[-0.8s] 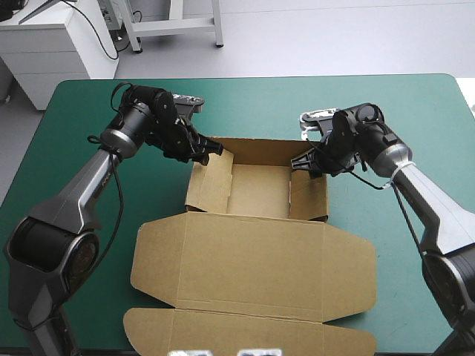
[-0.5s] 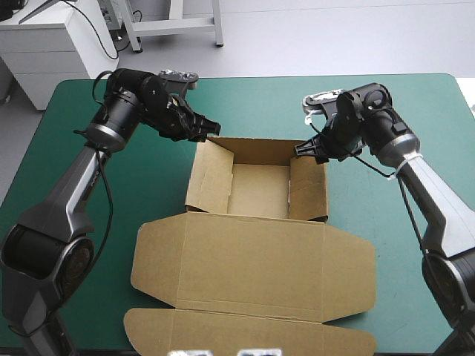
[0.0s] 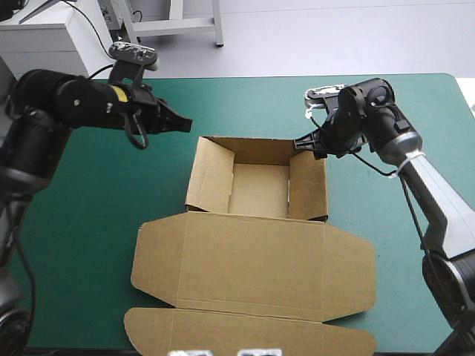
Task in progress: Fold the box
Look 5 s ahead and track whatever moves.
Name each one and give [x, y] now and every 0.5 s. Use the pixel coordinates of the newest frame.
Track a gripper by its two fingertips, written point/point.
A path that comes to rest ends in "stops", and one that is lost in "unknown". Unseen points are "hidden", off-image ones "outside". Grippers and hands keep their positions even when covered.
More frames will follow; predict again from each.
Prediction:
brown cardboard box: [254, 252] [254, 252] [253, 251] [258, 255] [286, 251] [347, 228] [407, 227] [412, 227] stops
left gripper: [169, 120]/[174, 125] [144, 212]/[148, 215] [132, 273]/[136, 277] [126, 285]/[129, 289] stops
right gripper: [315, 159]/[321, 158] [313, 160]/[319, 159] [311, 185]/[329, 181] [313, 191]/[322, 188] [338, 187]/[344, 185] [412, 175]/[418, 175] [474, 188]/[474, 189] outside outside [456, 165]/[460, 161] [421, 237]/[425, 233]

